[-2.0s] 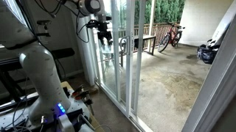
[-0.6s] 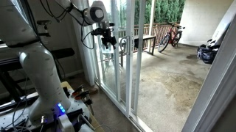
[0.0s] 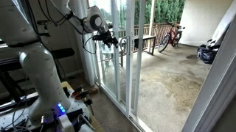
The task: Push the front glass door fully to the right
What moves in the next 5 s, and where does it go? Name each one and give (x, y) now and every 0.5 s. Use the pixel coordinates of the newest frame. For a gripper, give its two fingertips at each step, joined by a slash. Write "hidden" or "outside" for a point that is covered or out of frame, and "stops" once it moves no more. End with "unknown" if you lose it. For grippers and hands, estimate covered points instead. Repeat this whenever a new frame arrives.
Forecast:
gripper: (117, 48)/(110, 48) (121, 46)/(114, 46) (121, 45)/(114, 45) (122, 41)/(116, 41) (125, 41)/(120, 41) (128, 44)/(123, 43) (124, 47)/(119, 46) (122, 45)/(117, 44) (126, 42)/(121, 42) (130, 42)/(125, 40) (131, 42)/(125, 41)

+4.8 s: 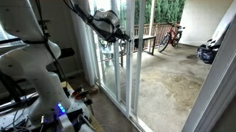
white-framed sliding glass door: (114, 48) (114, 48) (114, 48) (114, 48) (115, 49) (117, 49) (118, 50) (120, 51) (121, 51) (123, 52) (127, 54)
gripper: (131, 42)/(125, 41) (131, 41)/(125, 41) (131, 43)/(125, 41) (131, 44)/(124, 41) (132, 44)/(125, 41) (135, 45)/(128, 42) (138, 45)/(130, 42) (140, 46)/(132, 43) (143, 47)/(135, 43) (147, 49)/(139, 44) (153, 52)/(145, 46)

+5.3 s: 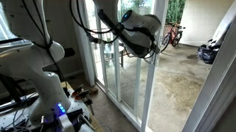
gripper: (157, 53)/(149, 48) (162, 56)/(153, 50) (159, 59)/(149, 54) (148, 63)/(139, 58) (136, 56)/(127, 53) (135, 51)/(127, 49) (139, 55)/(132, 53) (138, 59)/(132, 57) (139, 59)/(132, 56) (141, 55)/(136, 53) (141, 53)/(139, 52)

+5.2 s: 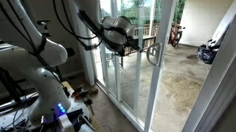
white-framed sliding glass door: (133, 56) (133, 56) (133, 56) (133, 56) (133, 56) (134, 56) (138, 57) (144, 58) (153, 60) (161, 60) (161, 60)
gripper: (142, 52)/(141, 51) (145, 48)/(145, 48) (150, 48)/(150, 48) (149, 49)/(149, 49) (149, 50)/(148, 50) (150, 49)/(149, 49) (154, 50)/(154, 50) (164, 52)/(163, 52) (180, 57)/(179, 57) (184, 67)/(184, 66) (160, 73)/(160, 73)

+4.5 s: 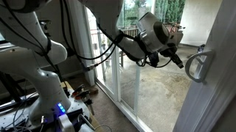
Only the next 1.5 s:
gripper: (183, 68)/(182, 67) (159, 73)/(159, 73) (152, 71)/(151, 70) (152, 71)/(151, 70)

